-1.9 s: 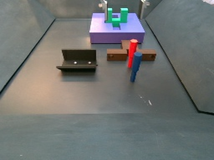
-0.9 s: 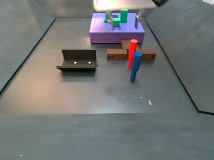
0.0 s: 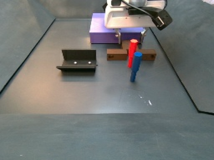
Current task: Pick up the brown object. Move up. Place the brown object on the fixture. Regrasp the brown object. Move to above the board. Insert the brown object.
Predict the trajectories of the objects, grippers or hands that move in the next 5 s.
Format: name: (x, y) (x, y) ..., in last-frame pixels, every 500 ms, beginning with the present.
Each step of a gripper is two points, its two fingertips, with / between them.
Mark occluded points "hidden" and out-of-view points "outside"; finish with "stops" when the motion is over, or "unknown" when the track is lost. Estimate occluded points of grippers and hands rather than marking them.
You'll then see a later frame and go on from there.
brown T-shaped block: (131, 51) (131, 51) (132, 51) (131, 51) (131, 51) (132, 47) (132, 40) (119, 25) (101, 7) (88, 6) (81, 20)
gripper: (119, 42)/(139, 42) (120, 46)/(139, 45) (125, 46)/(133, 45) (123, 45)/(132, 45) (124, 46)/(132, 45) (123, 44)/(132, 43) (125, 35)/(134, 35) (113, 19)/(122, 19) outside outside (80, 1)/(91, 4)

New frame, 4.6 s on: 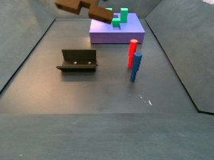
brown T-shaped block: (86, 6) (79, 23) (73, 40) (71, 50) (69, 54) stops
gripper: outside (78, 5)/(89, 8) (71, 21)/(82, 23) (68, 36)/(78, 37) (57, 37)/(82, 39) (50, 19)/(78, 21) (40, 4)/(71, 4) (34, 4)/(67, 4) (31, 1)/(66, 4) outside/(65, 0) outside/(68, 5)

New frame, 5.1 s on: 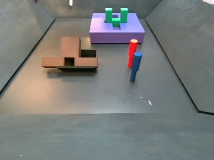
brown T-shaped block: (70, 54) (70, 54) (70, 54) (69, 54) (69, 54) (69, 54) (70, 54) (70, 54) (70, 53) (70, 52) (61, 19)
gripper: (35, 1)/(68, 7) (39, 14)/(70, 18) (47, 22)/(74, 22) (51, 32)/(77, 33) (55, 40)/(79, 40) (58, 41)/(81, 41) (59, 42)/(82, 42) (64, 42)/(75, 42) (64, 41)/(75, 41) (65, 41)/(76, 41) (58, 17)/(70, 17)

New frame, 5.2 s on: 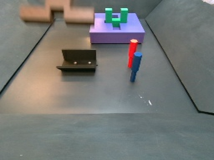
brown T-shaped block: (58, 6) hidden hidden hidden hidden hidden hidden hidden (119, 1) (118, 1) (116, 1)

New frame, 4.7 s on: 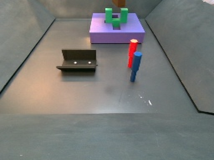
brown T-shaped block: (118, 1) (115, 2) (115, 3) (116, 7) (117, 9) (118, 13) (118, 16) (118, 16) (117, 16) stops
gripper: outside outside outside outside outside outside (116, 0)/(116, 3) (116, 1)/(116, 3) (114, 1)/(114, 3) (113, 1)/(113, 4) (112, 1)/(112, 3)

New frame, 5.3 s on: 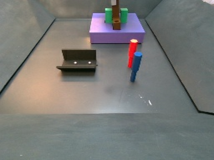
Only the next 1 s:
gripper: outside/(112, 3) (112, 1)/(112, 4) (113, 5)/(113, 8)

